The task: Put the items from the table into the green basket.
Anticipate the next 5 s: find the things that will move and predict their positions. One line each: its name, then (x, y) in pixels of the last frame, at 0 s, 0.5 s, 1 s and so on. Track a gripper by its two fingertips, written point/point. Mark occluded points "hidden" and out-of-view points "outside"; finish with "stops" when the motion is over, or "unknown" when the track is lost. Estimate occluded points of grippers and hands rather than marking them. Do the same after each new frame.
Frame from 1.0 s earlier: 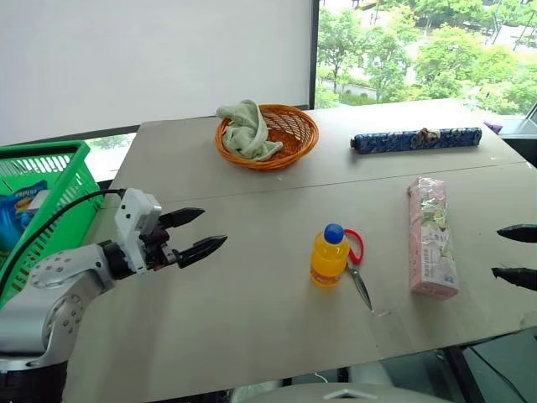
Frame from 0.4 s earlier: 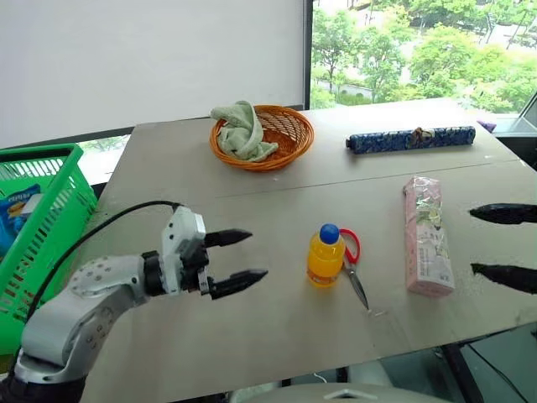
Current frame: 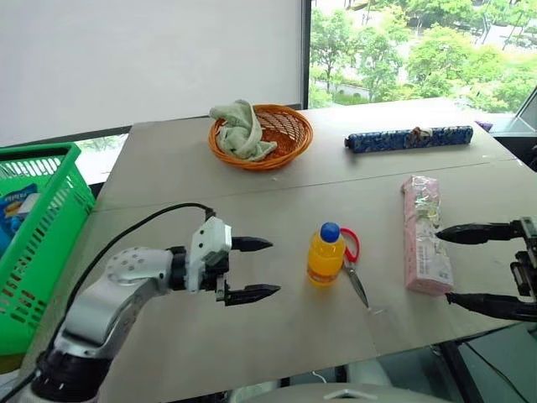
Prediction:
orange juice bottle with blue cap: (326, 254) (323, 255) (320, 255) (318, 255) (314, 253) (124, 102) (3, 144) (14, 190) (7, 218) stops
red-handled scissors: (347, 260) (344, 259) (341, 258) (340, 257) (337, 256) (336, 255) (352, 262) (348, 260) (331, 254) (329, 253) (252, 231)
pink tissue pack: (426, 236) (424, 234) (420, 232) (419, 231) (415, 228) (415, 228) (436, 243) (431, 240) (409, 227) (405, 223) (406, 224)
left gripper: (274, 244)/(281, 288) (305, 241)/(313, 280) (317, 243)/(321, 282) (321, 241)/(327, 279) (320, 245)/(325, 276) (137, 101)/(157, 104) (2, 138)/(17, 134) (126, 117)/(163, 119) (292, 235)/(309, 261) (309, 234)/(317, 246) (233, 216)/(240, 228)
right gripper: (435, 234)/(446, 296) (423, 249)/(439, 317) (415, 226)/(419, 284) (468, 223)/(467, 270) (477, 212)/(477, 262) (387, 164)/(377, 212) (329, 121)/(319, 171) (361, 148)/(352, 193) (417, 196)/(402, 240) (424, 201)/(406, 244) (403, 199)/(389, 246)

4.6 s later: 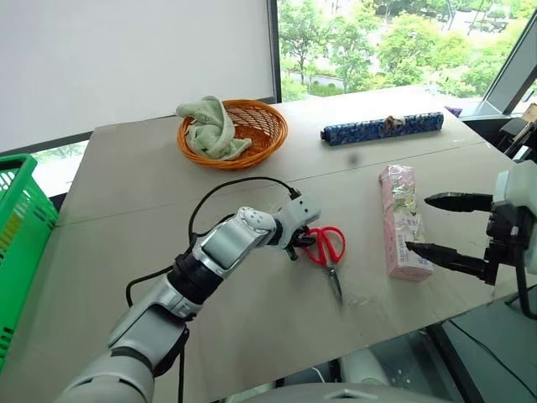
orange juice bottle with blue cap: (3, 223) (3, 218) (2, 211) (2, 203) (3, 217) hidden hidden hidden hidden (8, 214) (15, 201)
red-handled scissors: (328, 255) (232, 224) (155, 202) (151, 212) (138, 220) (123, 232) (113, 240) (108, 245) (125, 230) (142, 215) hidden
pink tissue pack: (405, 223) (406, 224) (410, 226) (420, 230) (409, 224) (397, 219) (387, 215) (368, 209) (307, 187) (245, 165) (144, 138)
left gripper: (310, 234)/(316, 240) (213, 211)/(221, 225) (139, 191)/(148, 207) (187, 188)/(200, 190) (345, 207)/(368, 216) (396, 213)/(418, 228) (376, 215)/(395, 232) (359, 215)/(373, 226) (295, 205)/(310, 214) (231, 195)/(248, 201) (132, 164)/(148, 166)
right gripper: (424, 200)/(405, 243) (398, 198)/(385, 246) (378, 198)/(369, 249) (395, 204)/(382, 249) (450, 220)/(426, 254) (466, 237)/(436, 264) (468, 240)/(437, 266) (462, 239)/(432, 267) (423, 217)/(399, 249) (384, 195)/(367, 231) (332, 152)/(319, 198)

